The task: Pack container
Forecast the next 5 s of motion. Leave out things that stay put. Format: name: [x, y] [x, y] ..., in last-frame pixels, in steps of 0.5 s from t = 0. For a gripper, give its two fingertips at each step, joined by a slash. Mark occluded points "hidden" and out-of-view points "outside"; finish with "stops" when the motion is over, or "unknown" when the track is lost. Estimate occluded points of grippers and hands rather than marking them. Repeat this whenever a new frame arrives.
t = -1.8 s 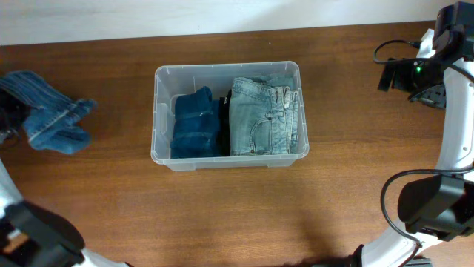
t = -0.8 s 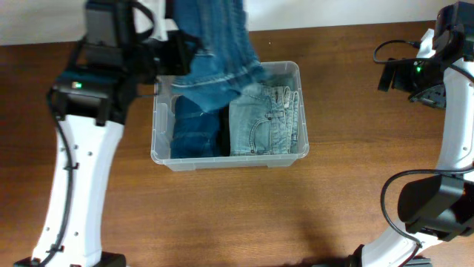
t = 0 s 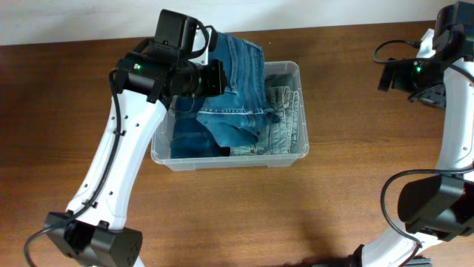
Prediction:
dark blue folded jeans: [231, 90] [220, 103] [213, 109] [199, 112] [195, 113] stops
robot's left gripper: [221, 81]/[224, 81] [201, 98]/[205, 97] [190, 104]/[194, 104] [170, 111]/[173, 111] [151, 104]/[181, 103] [175, 90]/[177, 90] [183, 105]/[184, 105] [183, 89]/[183, 89] [190, 73]/[190, 73] [197, 89]/[197, 89] [208, 108]/[208, 108]

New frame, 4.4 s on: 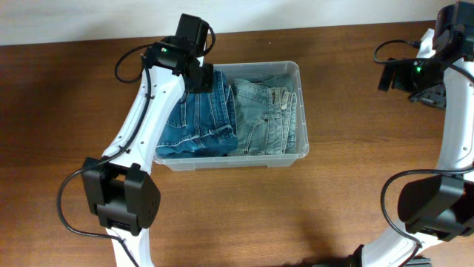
robot's left gripper: [197, 83]/[197, 83] [206, 106]/[206, 106] [212, 121]/[212, 121] [192, 77]/[195, 78] [85, 75]/[126, 64] [72, 82]/[113, 68] stops
robot's right gripper: [379, 87]/[418, 100] [379, 87]/[418, 100] [379, 87]/[418, 100] [379, 87]/[418, 100] [379, 87]/[418, 100] [379, 87]/[418, 100] [379, 87]/[418, 100] [340, 82]/[383, 84] [328, 133]/[378, 113] [359, 189]/[409, 166] [352, 140]/[402, 129]

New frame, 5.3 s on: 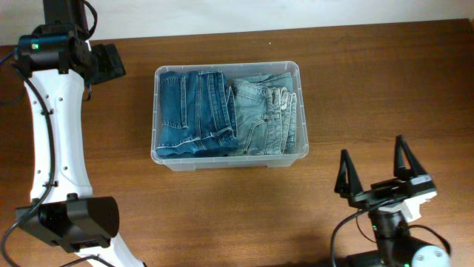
robot's left gripper: [72, 82]/[113, 68] [72, 82]/[113, 68] [72, 82]/[113, 68] [72, 82]/[113, 68] [72, 82]/[113, 68] [63, 81]/[107, 65] [27, 143]/[83, 119] [75, 206]/[120, 186] [98, 172]/[138, 163] [108, 174]/[146, 167] [114, 173]/[155, 171]
robot's right gripper: [345, 149]/[391, 137] [324, 155]/[363, 147] [329, 158]/[366, 155] stops

